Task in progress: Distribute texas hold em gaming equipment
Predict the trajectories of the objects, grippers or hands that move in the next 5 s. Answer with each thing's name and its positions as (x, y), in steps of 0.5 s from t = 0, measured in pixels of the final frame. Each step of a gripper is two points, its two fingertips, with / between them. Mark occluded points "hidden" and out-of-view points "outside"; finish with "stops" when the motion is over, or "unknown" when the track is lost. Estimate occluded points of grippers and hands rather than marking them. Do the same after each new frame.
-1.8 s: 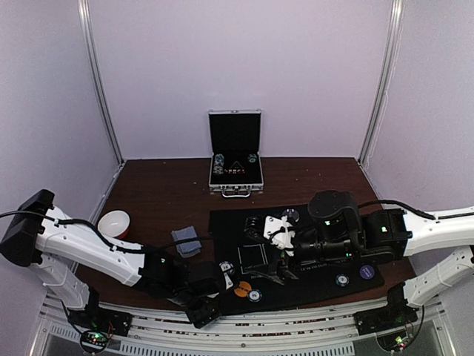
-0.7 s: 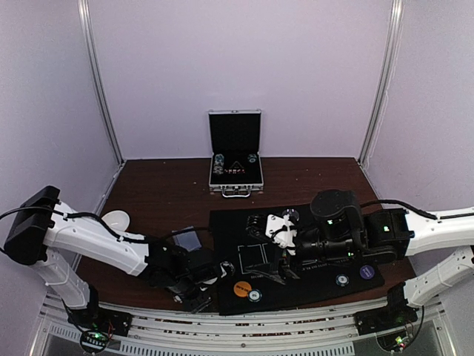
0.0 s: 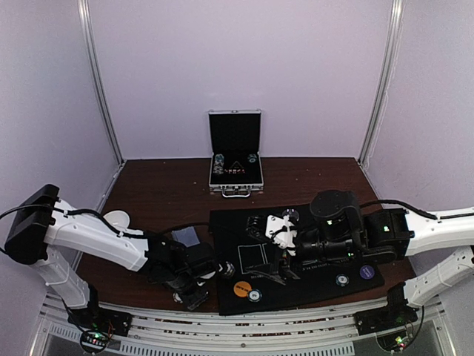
left gripper: (193, 307)/(204, 299) (187, 297)/(198, 289) (177, 287)/(188, 279) (168, 283)/(178, 275) (169, 286)/(180, 277) (170, 288)/(181, 279) (171, 289)/(181, 279) (170, 289)/(180, 280) (173, 297)/(183, 288) (176, 305)/(185, 297) (177, 310)/(188, 299)

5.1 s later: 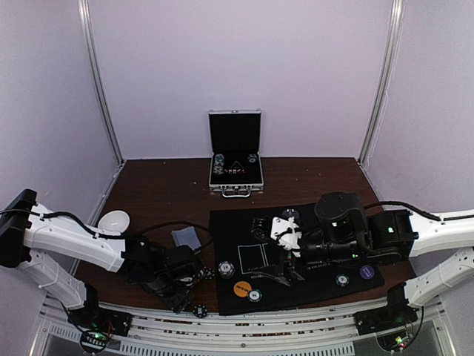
left gripper: (177, 311)/(190, 300) (176, 309)/(185, 300) (175, 307)/(185, 299) (188, 298)/(198, 290) (247, 289)/(258, 282) (297, 283)/(309, 277) (291, 288)/(306, 281) (265, 268)/(289, 256) (194, 268)/(211, 252) (176, 268)/(192, 251) (176, 268)/(192, 251)
right gripper: (251, 271)/(271, 267) (251, 271)/(271, 267) (252, 268)/(271, 264) (262, 249)/(278, 247) (297, 219)/(306, 221) (326, 194)/(330, 199) (325, 196)/(329, 202) (322, 196)/(325, 200) (302, 266)/(297, 254) (294, 290)/(286, 273) (293, 288)/(285, 278)

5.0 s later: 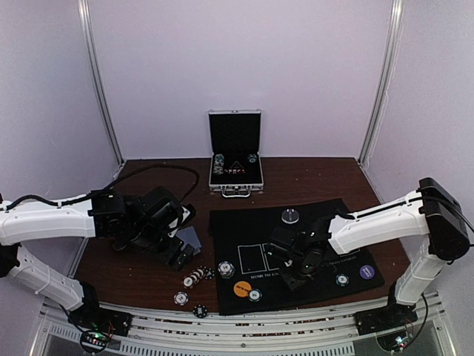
left gripper: (176, 268)/(192, 251) (175, 271)/(190, 254) (177, 276)/(191, 259) (180, 282)/(195, 266) (182, 291)/(196, 276) (178, 298)/(192, 282) (177, 296)/(191, 281) (176, 293)/(191, 279) (180, 285)/(194, 271) (184, 286)/(198, 272) (187, 289)/(201, 276)
right gripper: (293, 288)/(285, 278) (318, 286)/(311, 273) (320, 272)/(315, 257) (309, 240)/(305, 227) (308, 189)/(313, 197) (290, 201)/(295, 208) (293, 200)/(298, 206) (296, 198)/(300, 205) (297, 200)/(302, 206) stops

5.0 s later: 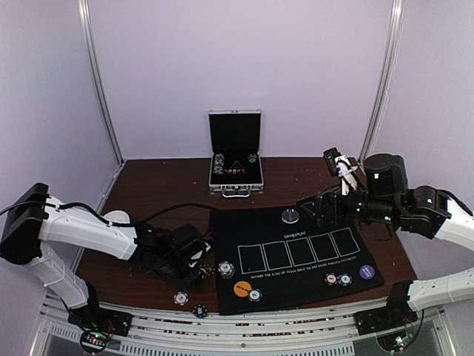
left gripper: (187, 289)/(201, 276) (188, 292)/(203, 277) (185, 292)/(198, 278) (180, 291)/(191, 280) (181, 285)/(191, 276) (218, 279)/(230, 270) (279, 295)/(292, 289) (281, 295)/(299, 288) (273, 286)/(297, 276) (190, 242)/(206, 221) (174, 251)/(188, 231)
right gripper: (297, 202)/(301, 208) (290, 210)/(294, 216) (289, 211)/(293, 217) (289, 211)/(293, 217) (290, 209)/(294, 215) (300, 200)/(304, 206) (320, 197)/(325, 203) (325, 195)/(329, 201) (322, 197)/(326, 203) (305, 251)/(298, 231) (281, 296)/(268, 276)

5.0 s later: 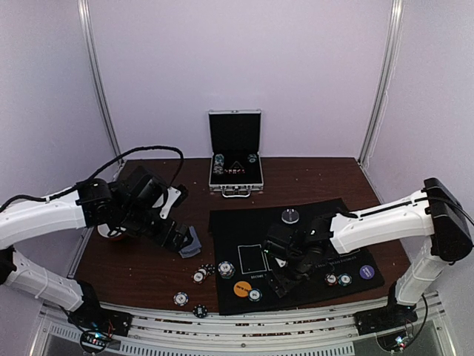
red poker chip stack: (199, 276) (199, 276) (199, 276) (199, 276) (199, 276) (199, 276) hidden hidden hidden hidden (209, 266)
left gripper: (174, 251)/(188, 231) (175, 253)/(189, 233) (175, 254)/(189, 234) (180, 268)/(195, 250) (186, 284)/(201, 268) (187, 290)/(202, 275) (187, 286)/(199, 276) (185, 281)/(196, 271) (197, 280)/(209, 270) (192, 283)/(206, 271) (187, 286)/(203, 273)
right gripper: (281, 296)/(268, 276) (279, 296)/(269, 281) (293, 293)/(284, 279) (298, 283)/(289, 267) (302, 271)/(293, 253) (304, 267)/(294, 249) stops

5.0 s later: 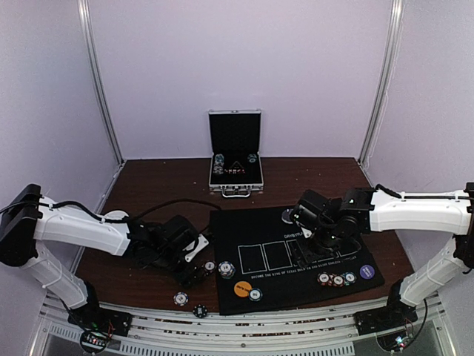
left gripper: (187, 286)/(203, 273) (185, 286)/(201, 272) (186, 282)/(202, 269) (191, 274)/(208, 262) (195, 274)/(212, 264) (190, 275)/(209, 268) (180, 275)/(203, 272) (180, 276)/(204, 276) (186, 272)/(209, 272) (187, 268)/(211, 268) (187, 267)/(210, 267)

